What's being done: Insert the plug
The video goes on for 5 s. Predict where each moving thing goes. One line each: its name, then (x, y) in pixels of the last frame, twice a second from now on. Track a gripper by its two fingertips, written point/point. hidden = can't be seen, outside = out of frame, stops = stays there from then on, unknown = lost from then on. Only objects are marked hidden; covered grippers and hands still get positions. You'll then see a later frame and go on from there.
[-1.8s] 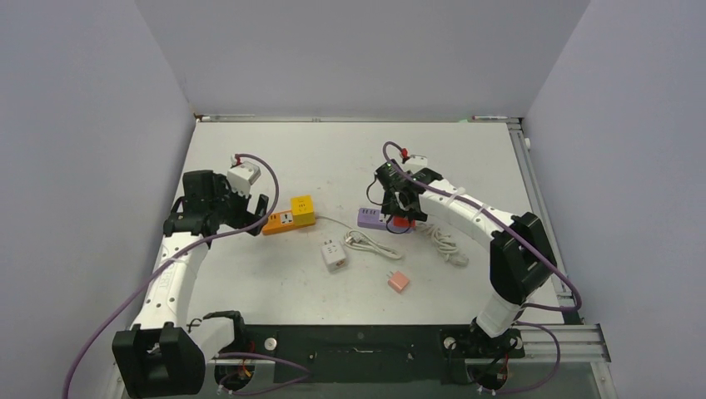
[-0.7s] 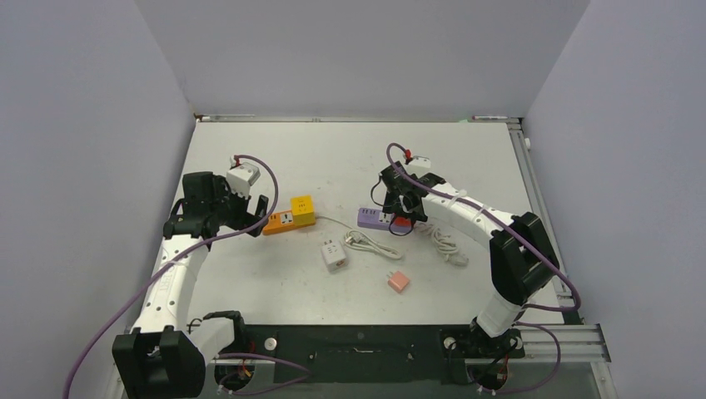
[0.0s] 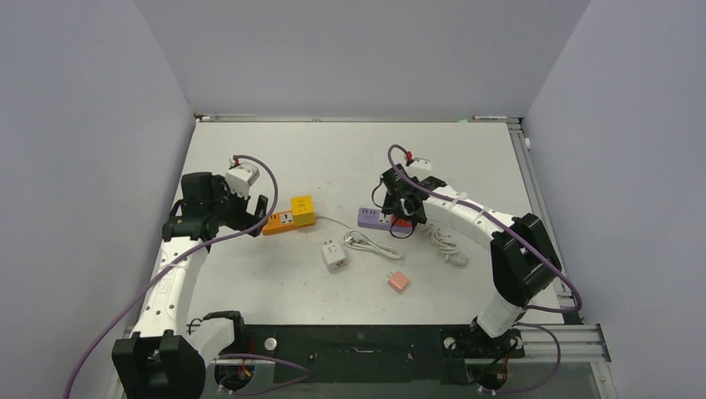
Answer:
robot's left gripper: (241, 207)/(268, 220) (241, 207)/(268, 220) (241, 206)/(268, 220) (241, 206)/(268, 220) (259, 191)/(284, 207) (328, 182)/(347, 201) (346, 194)/(360, 207) (353, 203)/(359, 210) (357, 204)/(360, 208) stops

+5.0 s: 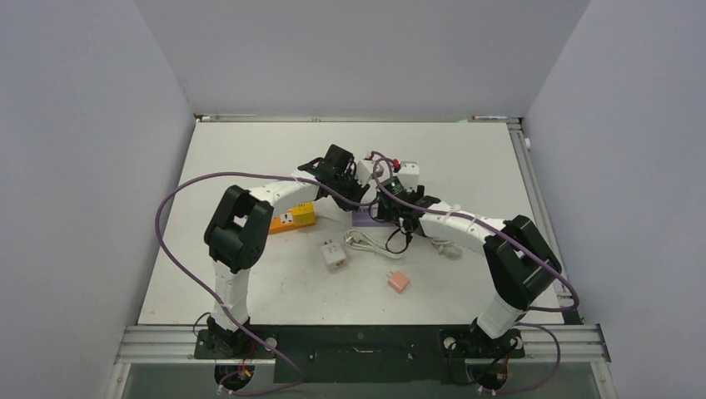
robot's left gripper: (358, 207)/(359, 209) (357, 208)/(358, 209) (358, 210)/(358, 211) (358, 211)/(358, 212) (358, 211)/(358, 212) (354, 210)/(360, 217) (333, 161)/(351, 177) (251, 188)/(273, 197) (242, 204)/(265, 218) (244, 207)/(267, 222) (253, 206)/(273, 227)
robot's right gripper: (386, 211)/(404, 213) (382, 210)/(404, 211) (377, 205)/(404, 205) (384, 206)/(407, 205) (387, 205)/(404, 204) (386, 203)/(405, 202) (382, 200)/(411, 200) (337, 206)/(368, 200) (317, 272)/(344, 256) (327, 262)/(345, 253) (326, 246)/(343, 239)

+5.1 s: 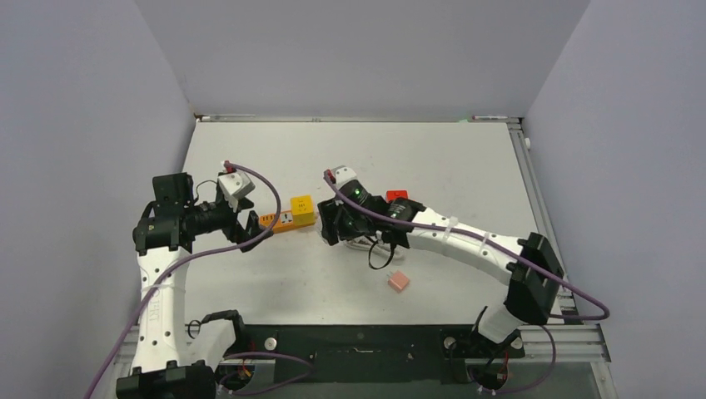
white cube adapter: hidden hidden hidden (301, 260) (304, 259) (302, 237) (301, 215) (294, 259) (285, 266) (281, 266) (288, 254)
robot's left gripper: (256, 207)/(274, 232) (266, 213)/(279, 247) (279, 229)/(286, 269) (277, 226)/(288, 267) (279, 237)/(288, 279) (277, 235)/(286, 278) (275, 230)/(281, 268) (276, 239)/(279, 272) (278, 251)/(277, 279) (277, 260)/(275, 282) (282, 246)/(287, 268)
robot's right gripper: (323, 235)/(340, 227) (338, 253)/(346, 235) (330, 255)/(333, 233) (309, 273)/(310, 249) (309, 270)/(312, 246) (306, 275)/(308, 251) (294, 231)/(297, 213) (304, 267)/(302, 254) (289, 278)/(288, 265) (286, 281)/(286, 268) (305, 252)/(309, 219)

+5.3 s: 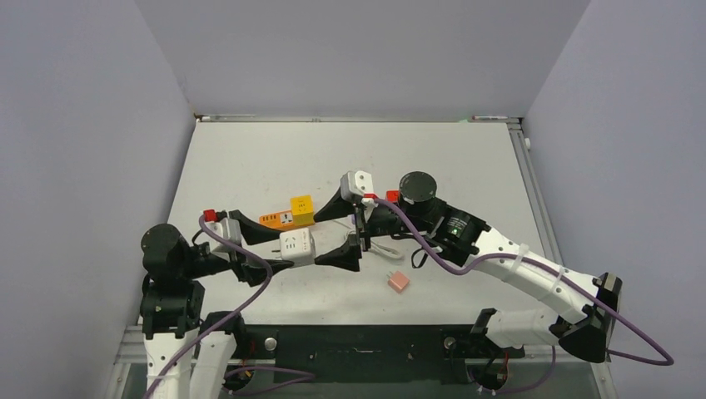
white cube adapter: (297, 245) (296, 241) (323, 208) (342, 194) (344, 195) (345, 195) (345, 199) (337, 201) (321, 209) (301, 213) (293, 212)
orange power strip: (287, 222) (287, 222) (287, 222) (287, 222) (287, 222) (287, 223) (293, 236) (294, 244) stops
yellow cube adapter: (302, 209) (302, 209) (302, 209) (302, 209) (302, 209) (303, 210) (306, 218) (305, 224) stops
robot's left gripper: (288, 238)/(293, 259) (289, 238)/(292, 260) (276, 202)/(292, 229) (268, 206)/(275, 212) (270, 210)/(272, 212) (279, 215)/(279, 215) (285, 232)/(285, 232) (279, 242)/(283, 246) (263, 204)/(272, 215) (274, 203)/(280, 238) (287, 196)/(297, 233)
robot's right gripper: (315, 261)/(312, 222) (297, 262)/(296, 232) (314, 198)/(327, 184) (344, 200)/(362, 192) (345, 199)/(363, 193) (339, 192)/(356, 187) (337, 194)/(354, 188) (327, 200)/(341, 192) (308, 213)/(320, 203) (293, 214)/(304, 207) (280, 215)/(291, 209)

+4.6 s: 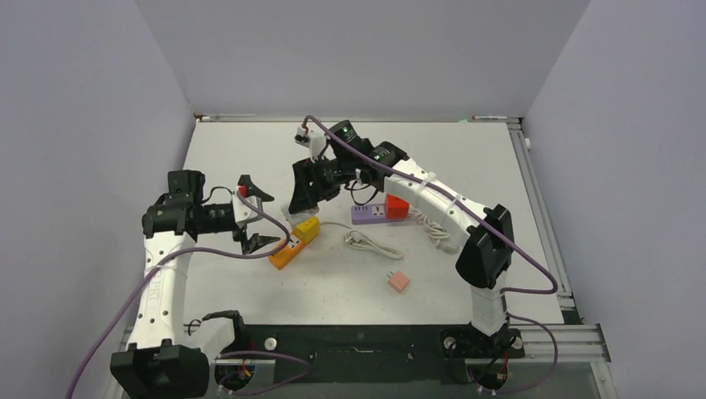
robot's left gripper: (276, 202)/(282, 238) (287, 194)/(299, 231) (291, 206)/(298, 225) (285, 201)/(295, 219) (283, 199)/(294, 216) (288, 201)/(299, 218) (280, 205)/(300, 232) (274, 227)/(289, 236) (279, 213)/(290, 218) stops
robot's right gripper: (290, 212)/(301, 206) (280, 216)/(291, 210) (281, 215)/(293, 211) (282, 217)/(296, 213) (279, 213)/(293, 210) (272, 215)/(284, 212) (304, 207)/(319, 201) (307, 201)/(322, 191) (300, 212)/(314, 201) (297, 225)/(311, 214) (294, 222)/(307, 209)

